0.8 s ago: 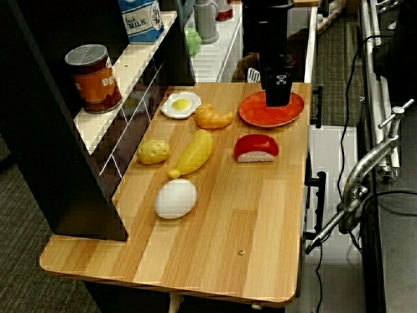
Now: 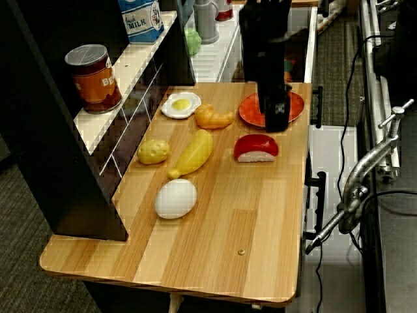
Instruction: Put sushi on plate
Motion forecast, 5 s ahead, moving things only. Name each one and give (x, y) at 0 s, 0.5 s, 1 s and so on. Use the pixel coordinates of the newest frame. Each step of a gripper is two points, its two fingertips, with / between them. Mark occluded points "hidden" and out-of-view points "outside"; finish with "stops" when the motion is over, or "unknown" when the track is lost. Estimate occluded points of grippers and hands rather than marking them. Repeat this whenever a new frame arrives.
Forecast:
red and white toy sushi: (256, 148) (254, 159) (263, 158) (289, 141) (314, 124) (331, 108) (316, 100) (301, 91) (295, 97) (290, 106) (287, 112)
black robot gripper: (277, 130)/(276, 99) (261, 164)/(261, 134) (262, 177)/(262, 148) (287, 160)/(286, 130) (312, 142)/(309, 113) (329, 126)/(325, 97) (314, 115)/(310, 89) (299, 105)/(295, 81) (296, 104)/(291, 81) (295, 107)/(290, 83) (294, 108)/(290, 85)

